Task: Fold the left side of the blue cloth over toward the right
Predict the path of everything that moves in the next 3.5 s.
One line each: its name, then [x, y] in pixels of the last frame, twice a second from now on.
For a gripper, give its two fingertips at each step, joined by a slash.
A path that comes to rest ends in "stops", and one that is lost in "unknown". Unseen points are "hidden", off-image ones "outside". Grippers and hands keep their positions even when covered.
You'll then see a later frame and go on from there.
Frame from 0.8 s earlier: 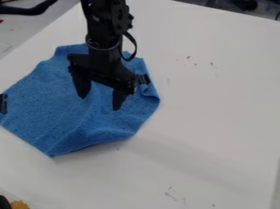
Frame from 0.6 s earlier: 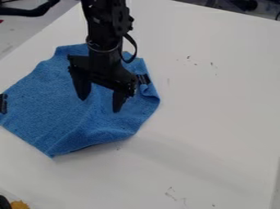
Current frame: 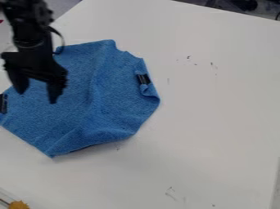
blue cloth: [80, 98] [80, 98] [80, 98] [78, 98] [75, 101] [61, 107] [64, 109] [75, 111]
black robot gripper: [21, 94]/[53, 103] [0, 98]/[12, 108] [0, 105]/[3, 113] [0, 109]/[0, 111] [0, 109]/[0, 111] outside [0, 84]/[1, 85] [62, 97]/[66, 99]

